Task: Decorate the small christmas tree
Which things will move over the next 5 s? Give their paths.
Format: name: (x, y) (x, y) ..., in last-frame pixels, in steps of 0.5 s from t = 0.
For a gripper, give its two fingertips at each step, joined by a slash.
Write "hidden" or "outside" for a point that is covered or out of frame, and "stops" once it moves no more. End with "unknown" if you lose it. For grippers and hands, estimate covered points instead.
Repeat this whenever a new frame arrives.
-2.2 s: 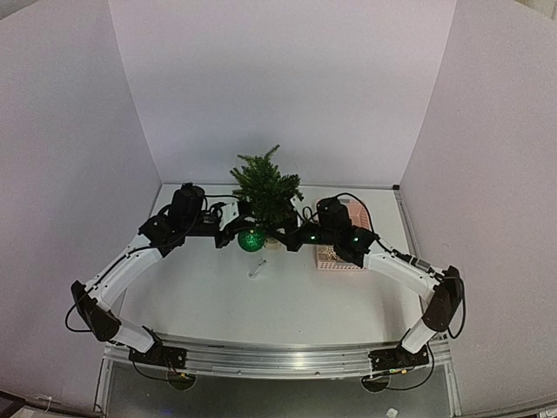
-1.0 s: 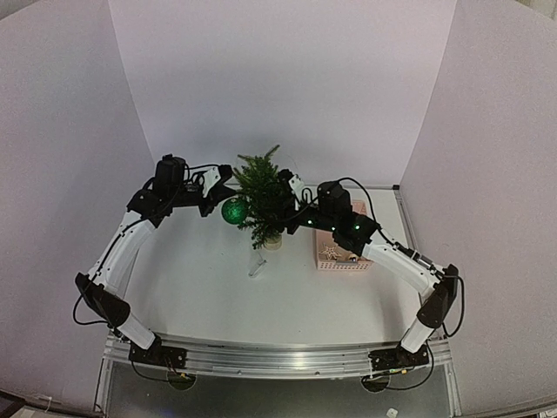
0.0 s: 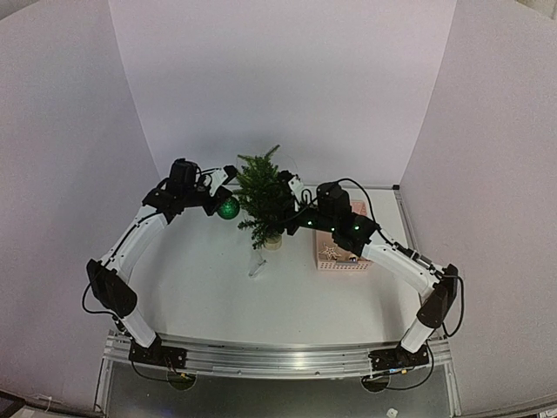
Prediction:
green glitter ball ornament: (228, 207) (231, 213) (233, 217) (238, 227) (240, 232) (241, 232) (241, 230) (235, 233) (234, 232) (237, 234) (239, 234)
left gripper: (232, 192)/(232, 193) (238, 196)/(238, 198) (240, 201)/(240, 203) (235, 205)/(235, 206) (238, 209)/(238, 211) (240, 211)/(240, 213) stops
right gripper: (275, 212)/(277, 221) (274, 215)/(276, 224) (274, 216)/(276, 225) (249, 219)/(251, 227) (242, 219)/(243, 226) (239, 217)/(240, 223) (238, 215)/(239, 220) (237, 217)/(238, 221) (237, 216)/(238, 219) (239, 218)/(239, 220) (241, 219)/(241, 220)

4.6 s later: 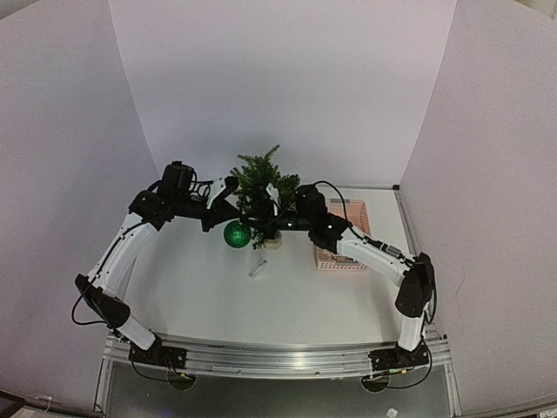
green glitter ball ornament: (238, 234) (239, 234) (242, 237) (252, 242) (258, 248) (260, 252) (261, 252) (261, 251) (266, 263) (271, 271) (273, 252)
left gripper: (241, 213)/(241, 215) (241, 213)/(241, 215) (233, 203)/(236, 218) (238, 217)/(241, 230) (238, 215)/(243, 228) (248, 223)/(251, 234) (252, 225)/(254, 236) (255, 226)/(256, 236) (250, 225)/(252, 235) (245, 224)/(248, 233) (245, 224)/(248, 234)
right gripper: (239, 219)/(239, 220) (242, 219)/(242, 220) (244, 219)/(244, 221) (255, 226)/(255, 227) (259, 230)/(259, 232) (259, 234)/(259, 236) (260, 233)/(260, 235) (260, 233)/(260, 234) (265, 245)/(265, 247) (270, 252)/(270, 254) (276, 233)/(276, 235)

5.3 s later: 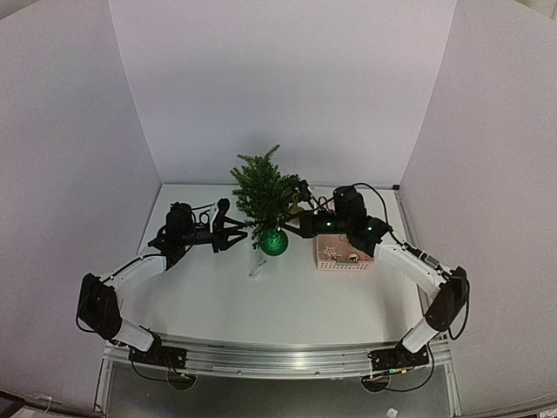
clear string-light battery box: (258, 268) (258, 268) (258, 268) (258, 268) (258, 268) (258, 268) (258, 268) (258, 268) (258, 268) (260, 269) (269, 269)
left gripper: (245, 225)/(248, 234) (245, 225)/(248, 234) (247, 223)/(250, 233) (252, 218)/(255, 229) (239, 202)/(244, 213) (228, 188)/(235, 201) (230, 185)/(236, 197) (235, 189)/(238, 195) (237, 195)/(238, 197) (236, 200)/(236, 201) (235, 204)/(236, 206)
right gripper: (278, 223)/(278, 225) (280, 231)/(280, 232) (280, 233)/(280, 235) (279, 233)/(279, 235) (279, 227)/(279, 229) (279, 223)/(279, 224) (278, 222)/(278, 224) (277, 220)/(277, 222) (277, 219)/(277, 220) (275, 219)/(275, 221) (267, 223)/(267, 224)

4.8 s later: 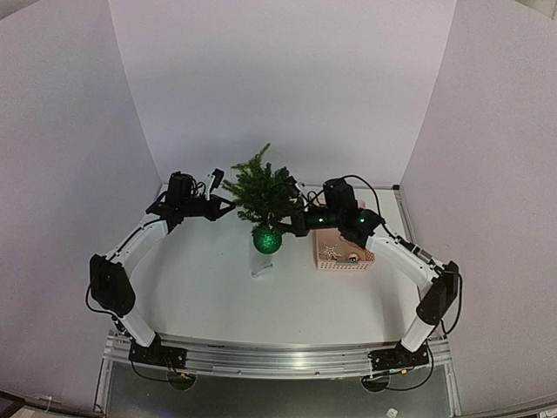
green glitter ball ornament: (267, 239) (259, 243) (251, 246) (244, 249) (242, 248) (243, 241) (245, 235) (245, 232) stops
clear string-light battery box: (262, 270) (276, 268) stops
left gripper: (235, 204)/(236, 206) (236, 204)/(237, 206) (231, 210)/(234, 216) (226, 218)/(231, 230) (234, 222)/(238, 231) (239, 219)/(242, 228) (242, 211)/(245, 221) (242, 207)/(245, 216) stops
right gripper: (271, 221)/(271, 223) (261, 225)/(261, 227) (253, 228)/(253, 230) (245, 231)/(245, 232) (242, 230)/(242, 232) (243, 225)/(243, 227) (245, 219)/(245, 221) (245, 216)/(245, 218) stops

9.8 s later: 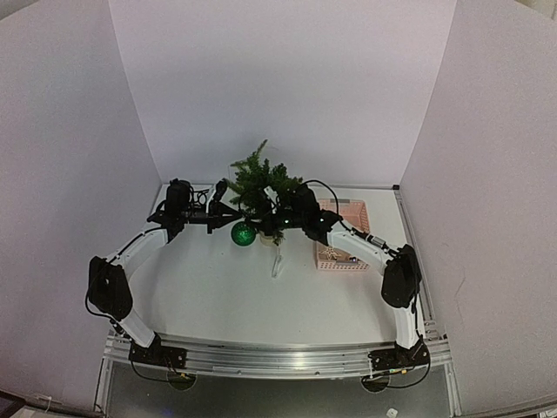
green glitter ball ornament: (244, 233) (244, 226) (244, 224) (245, 222) (247, 222) (246, 224) (245, 226) (248, 229) (253, 228) (249, 227) (242, 228)
left gripper: (242, 214)/(242, 216) (241, 210)/(241, 212) (242, 205)/(242, 206) (244, 202)/(244, 203) (245, 200)/(245, 202) (245, 199)/(245, 204) (243, 198)/(245, 209) (235, 203)/(237, 223) (241, 216)/(244, 231) (240, 215)/(244, 234) (237, 218)/(244, 246)
right gripper: (245, 220)/(245, 222) (246, 212)/(246, 214) (248, 208)/(248, 210) (249, 205)/(249, 207) (253, 204)/(253, 206) (253, 206)/(253, 208) (247, 208)/(247, 210) (242, 209)/(242, 211) stops

